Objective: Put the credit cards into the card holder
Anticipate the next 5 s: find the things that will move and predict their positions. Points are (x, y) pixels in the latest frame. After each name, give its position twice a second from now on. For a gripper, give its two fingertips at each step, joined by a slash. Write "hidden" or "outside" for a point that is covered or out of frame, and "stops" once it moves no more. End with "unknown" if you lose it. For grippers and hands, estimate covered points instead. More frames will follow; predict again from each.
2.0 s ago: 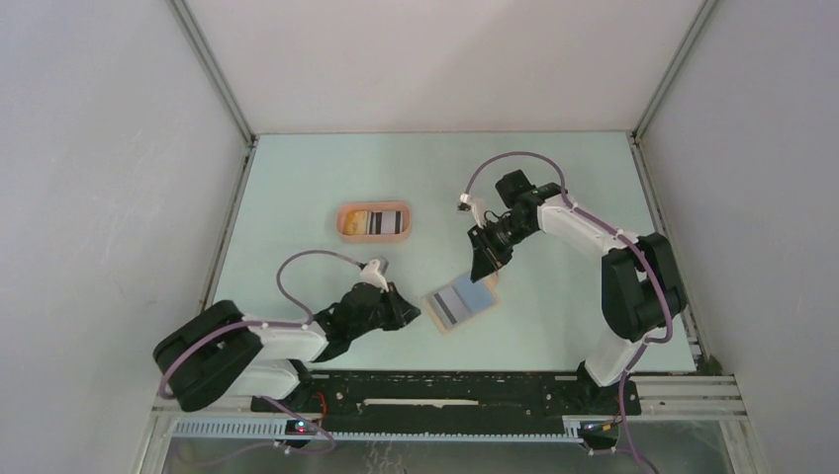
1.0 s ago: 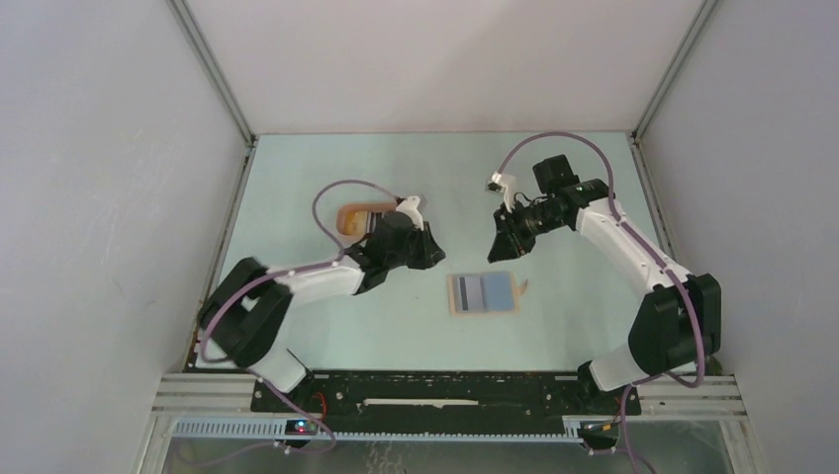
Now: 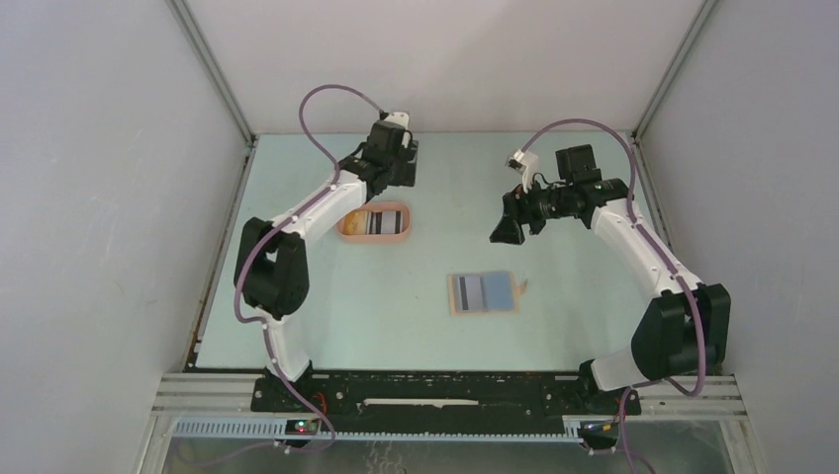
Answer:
pink oval tray: (374, 221) (374, 221) (374, 221) (373, 222) (370, 222) (368, 223) (360, 225) (357, 225) (357, 226) (375, 225) (394, 227)
black credit card: (376, 223) (376, 223) (376, 223) (375, 223) (373, 223) (371, 223) (362, 225) (359, 225) (359, 225) (377, 225) (396, 228)
robot's left gripper: (384, 172)/(408, 174) (359, 200)/(377, 204) (356, 213)/(370, 217) (350, 213)/(365, 218) (344, 210)/(356, 214) (340, 207)/(349, 210) (334, 212)/(342, 214) (348, 210)/(361, 212) (379, 215)/(380, 216) (404, 220)/(405, 220) (430, 235)/(432, 236)

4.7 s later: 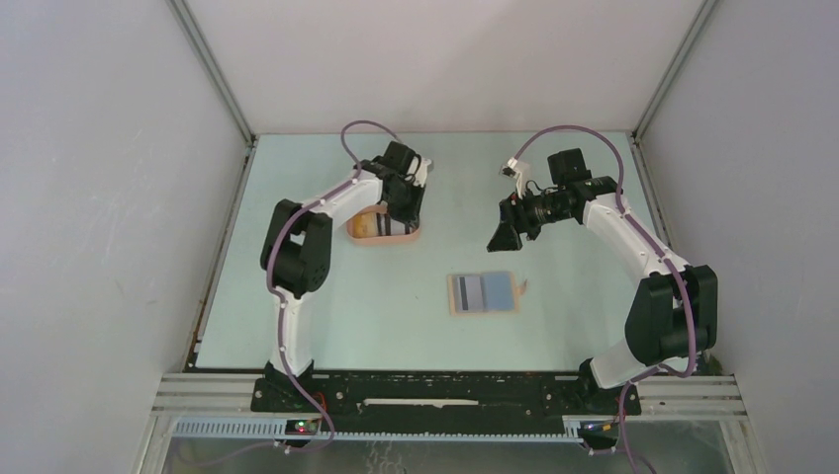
robot's left gripper: (416, 227)/(418, 227) (418, 230)/(424, 233) (377, 209)/(398, 218) (377, 213)/(398, 222) (381, 215)/(399, 224) (376, 214)/(389, 221) (369, 212)/(379, 217) (370, 212)/(381, 217) (343, 198)/(371, 202) (337, 225)/(361, 220) (354, 238)/(359, 237)
robot's right gripper: (488, 248)/(498, 236) (488, 248)/(499, 235) (488, 248)/(499, 235) (488, 248)/(499, 235) (488, 248)/(499, 235) (488, 248)/(499, 235) (488, 248)/(499, 235) (488, 248)/(499, 235) (468, 250)/(478, 237) (402, 218)/(416, 213) (383, 216)/(397, 220)

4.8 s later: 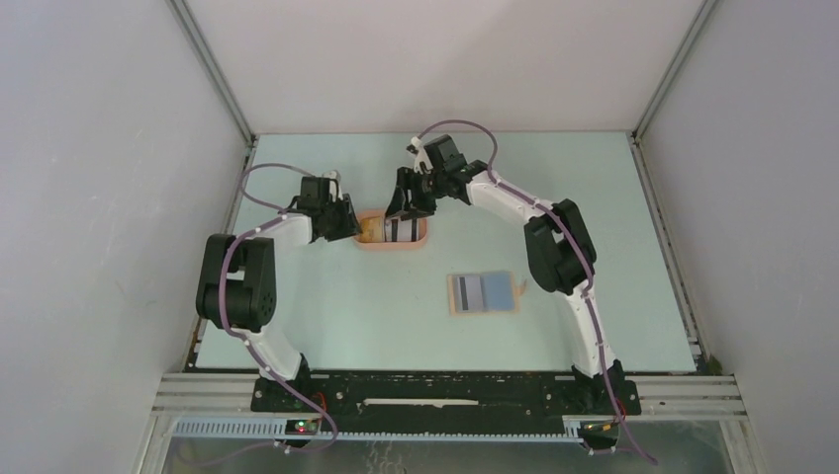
robot's left gripper: (350, 234)/(361, 232) (357, 238)/(360, 237) (360, 238)/(362, 237) (364, 239)/(366, 238) (363, 240)/(365, 239) (362, 239)/(363, 239) (368, 242)/(369, 241) stops
robot's right gripper: (387, 216)/(401, 218) (378, 226)/(393, 230) (377, 231)/(393, 236) (375, 230)/(390, 236) (377, 228)/(388, 233) (376, 228)/(384, 231) (366, 232)/(377, 237) (372, 234)/(384, 238) (387, 235)/(394, 239) (388, 233)/(395, 236) (397, 231)/(403, 234)

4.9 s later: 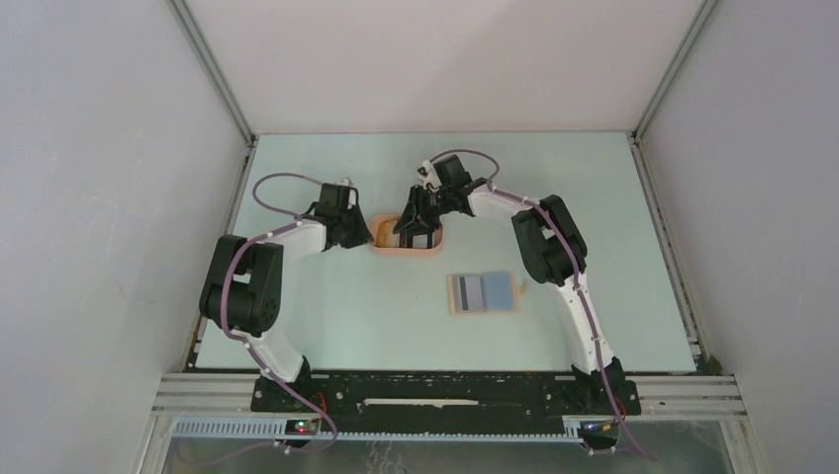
black credit card: (409, 234) (409, 233) (411, 231) (421, 227) (449, 235) (480, 251) (494, 240) (493, 238) (492, 237) (485, 236) (484, 242)
robot's left gripper: (370, 241)/(372, 240) (370, 241)/(372, 240) (370, 241)/(375, 239) (362, 231)/(377, 225) (348, 219)/(373, 216) (400, 210)/(417, 229) (458, 187)/(464, 216) (482, 226)/(482, 244) (489, 240)/(489, 240) (478, 240)/(478, 240) (476, 243)/(476, 243)
robot's right gripper: (397, 231)/(403, 234) (405, 234)/(405, 234) (412, 231)/(412, 231) (424, 232)/(424, 232) (453, 235)/(453, 235) (486, 252)/(486, 252) (498, 243)/(498, 243) (498, 240)/(498, 240) (497, 238)/(497, 238) (499, 249)/(504, 232) (498, 247)/(502, 232)

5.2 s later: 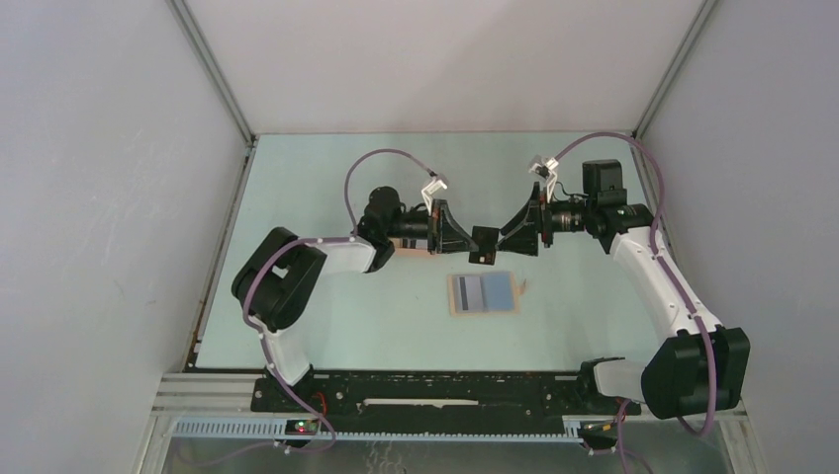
black credit card: (484, 245) (485, 251) (485, 252) (485, 253) (486, 255) (491, 266) (496, 278) (496, 284) (495, 285) stops
robot's left gripper: (479, 247)/(479, 247) (481, 254)/(481, 254) (481, 254)/(481, 254) (481, 254)/(481, 254) (475, 239)/(478, 249) (452, 251)/(466, 271) (435, 267)/(455, 285) (448, 290)/(455, 294) stops
robot's right gripper: (497, 245)/(501, 231) (498, 239)/(504, 230) (497, 241)/(499, 238) (496, 242)/(496, 242) (497, 244)/(497, 244) (507, 252)/(507, 252) (506, 264)/(506, 264) (505, 272)/(505, 272) (505, 271)/(505, 271) (503, 275)/(503, 275) (503, 278)/(503, 278)

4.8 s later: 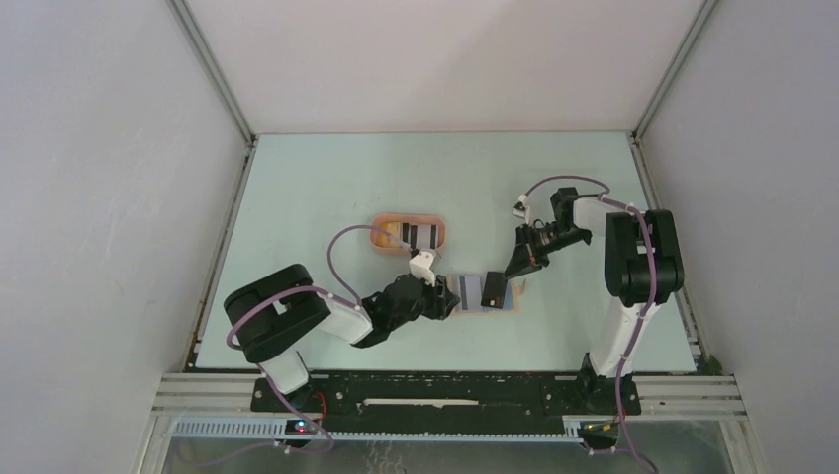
black credit card: (493, 289) (492, 292) (491, 293) (488, 293) (485, 293) (480, 293) stops
robot's right gripper: (504, 277)/(504, 277) (501, 279)/(501, 279) (498, 279)/(498, 279) (497, 280)/(497, 280) (494, 280)/(494, 280) (489, 280)/(489, 280) (480, 281)/(480, 281) (480, 281)/(480, 281) (480, 280)/(484, 281) (478, 280)/(484, 281) (472, 279)/(479, 281)

